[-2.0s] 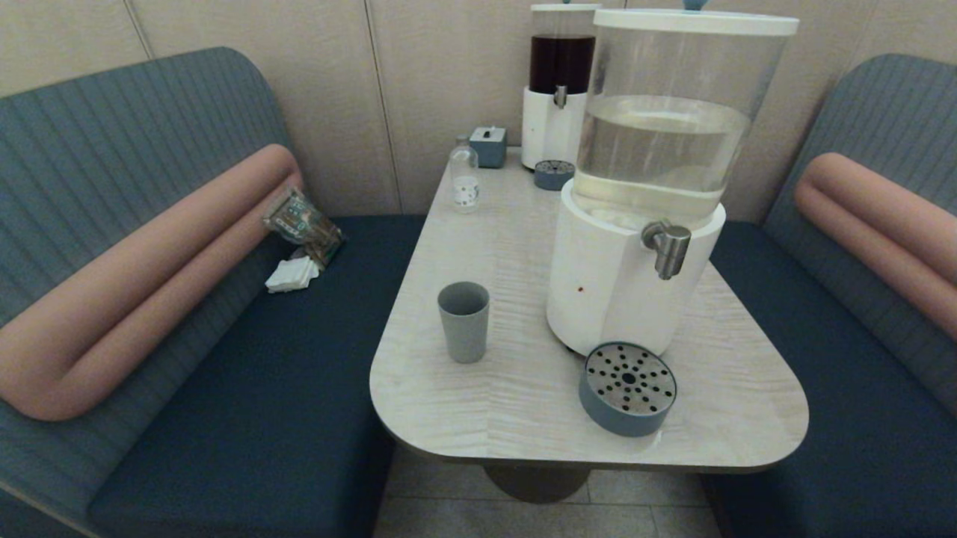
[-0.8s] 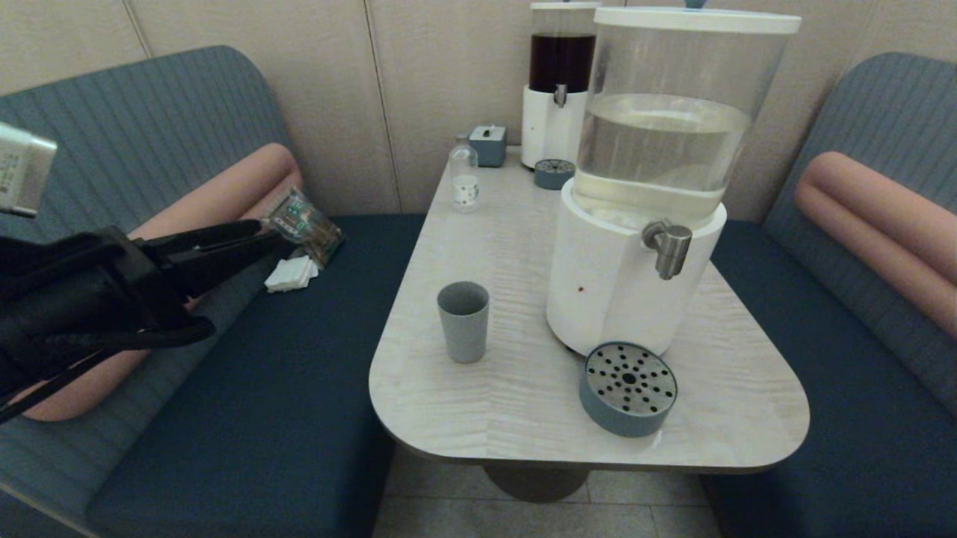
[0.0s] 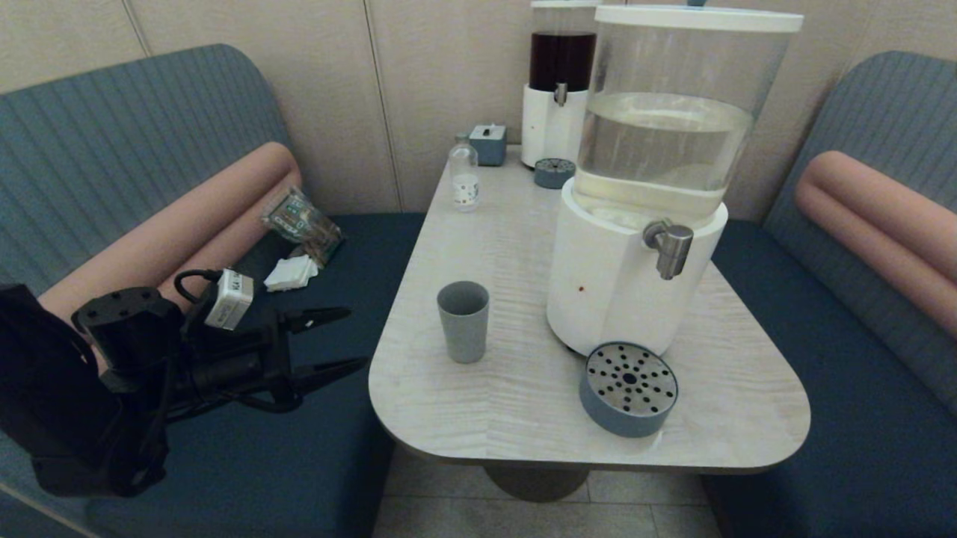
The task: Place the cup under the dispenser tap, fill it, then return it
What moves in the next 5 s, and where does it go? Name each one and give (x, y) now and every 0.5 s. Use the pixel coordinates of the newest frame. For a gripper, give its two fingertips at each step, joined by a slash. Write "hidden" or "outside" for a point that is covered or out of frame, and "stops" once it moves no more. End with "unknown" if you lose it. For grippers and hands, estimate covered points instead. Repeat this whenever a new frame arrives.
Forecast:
grey cup: (464, 321) (464, 321) (464, 321) (464, 321) (464, 321) (464, 319) (464, 314) (479, 310) (504, 309) (546, 315) (585, 320)
robot's left gripper: (348, 309)/(362, 355) (372, 310)/(386, 355) (413, 324)/(426, 370) (432, 312)/(451, 353) (452, 306)/(476, 345) (458, 301)/(481, 333) (465, 304)/(482, 326) (459, 298)/(477, 322) (505, 296)/(525, 325) (545, 301)/(568, 333) (582, 302)/(606, 335)

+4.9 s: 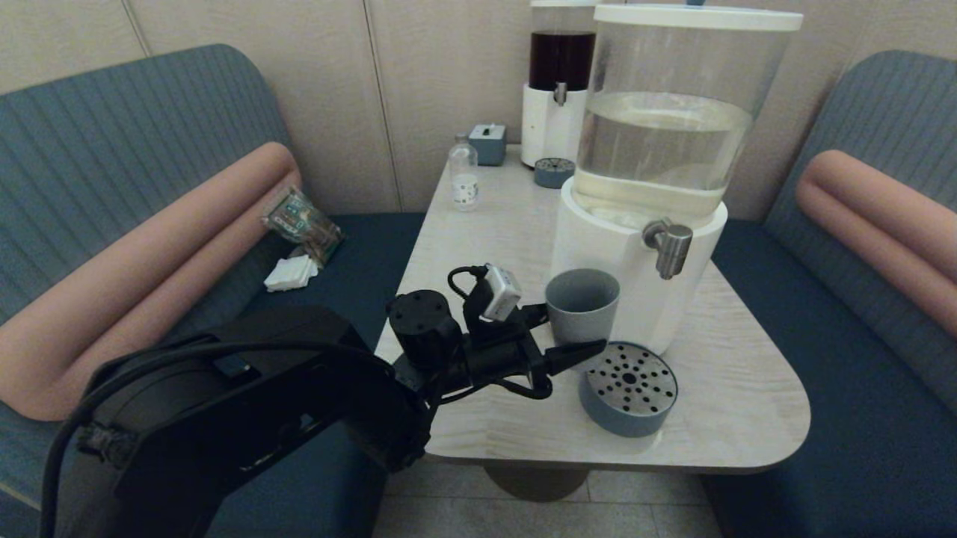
grey cup: (582, 318) (607, 334) (621, 339) (624, 338) (628, 336) (637, 335) stops
robot's left gripper: (578, 304)/(602, 337) (604, 319)/(629, 354) (616, 325)/(642, 359) (624, 325)/(649, 359) (628, 317)/(653, 351) (627, 325)/(652, 358) (622, 320)/(657, 368) (617, 320)/(657, 371) (606, 329)/(647, 383) (569, 340)/(611, 398) (457, 295)/(484, 335)

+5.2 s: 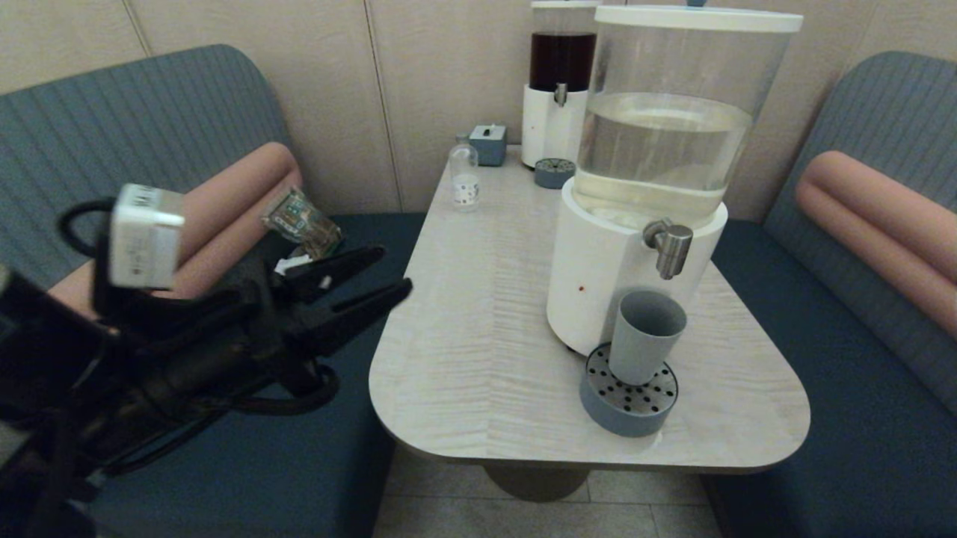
robot's left gripper: (383, 250)/(404, 277) (100, 164)/(102, 164) outside outside outside stops
robot's right gripper: outside outside outside outside outside outside outside outside outside outside (815, 174)/(817, 174)

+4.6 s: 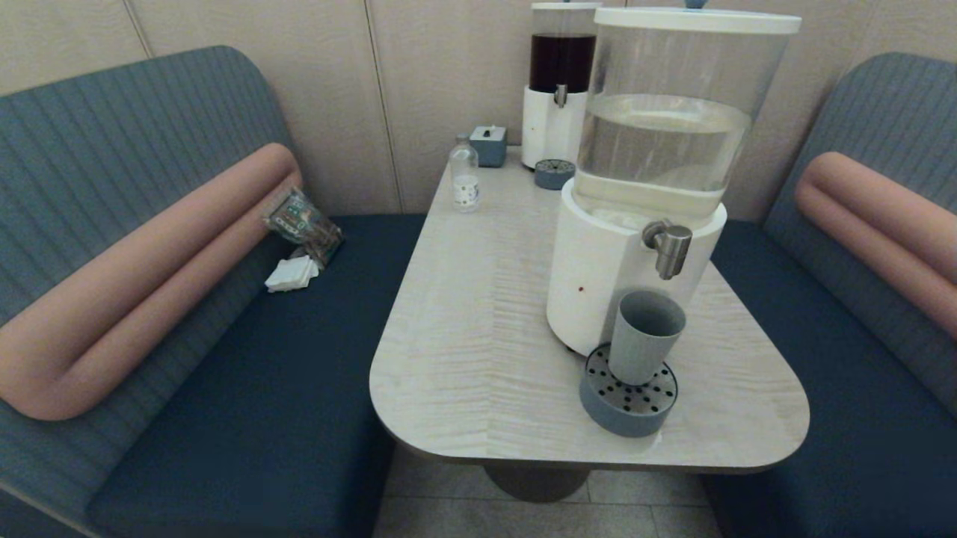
robot's right gripper: outside (797, 175)/(798, 175) (752, 194)/(754, 194) (716, 210)/(718, 209) (682, 218)/(683, 218) (680, 224)/(681, 223) (668, 222)/(670, 222) (658, 223)/(659, 222) (652, 221)/(654, 221) (640, 216)/(641, 216) (661, 194)/(662, 193)

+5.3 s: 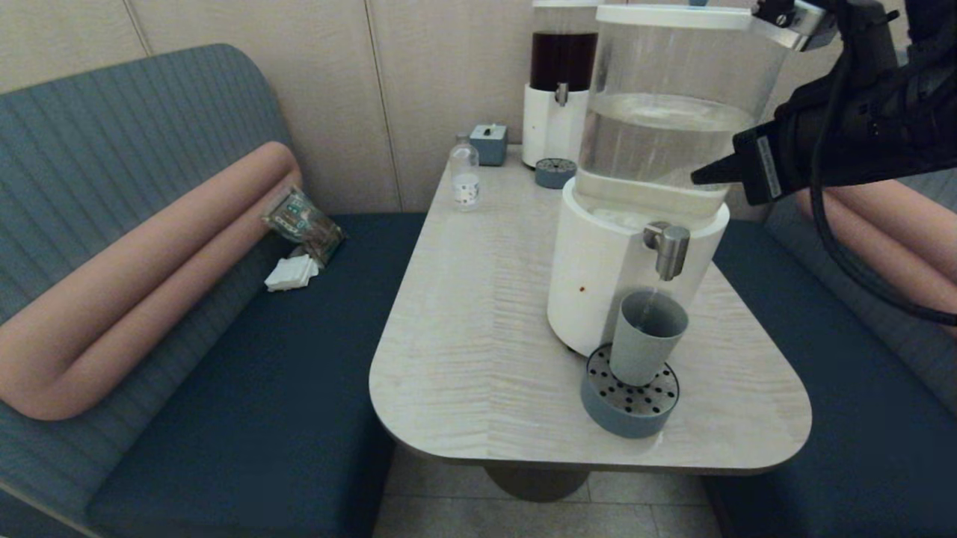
robot's right gripper: (697, 170)/(699, 170) (907, 195)/(909, 194) outside outside outside outside outside outside outside outside outside

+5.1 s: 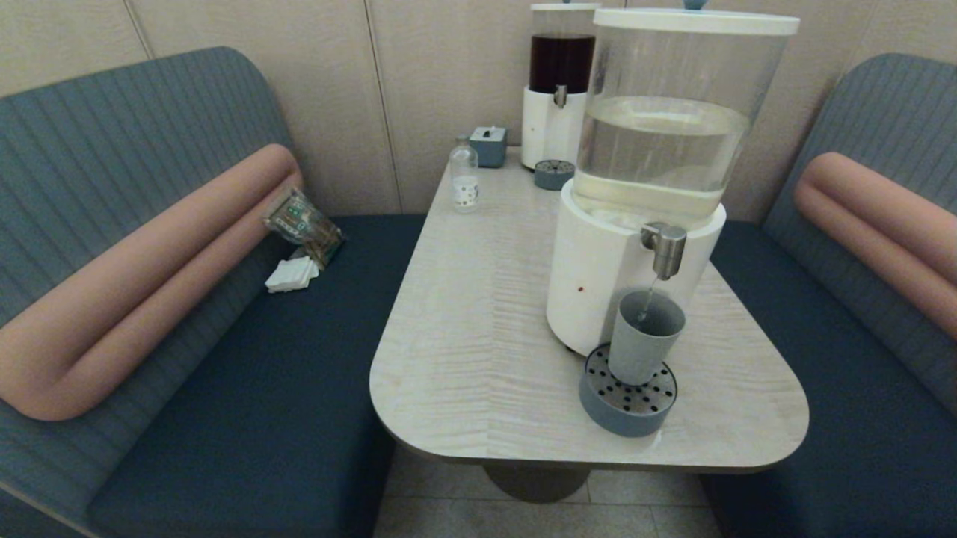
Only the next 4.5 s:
robot's right gripper: outside outside outside outside (832, 212)/(834, 212) (746, 194)/(748, 194) (674, 197)/(676, 197) (648, 214)/(650, 213) (639, 227)/(641, 226) (631, 220)/(633, 219)

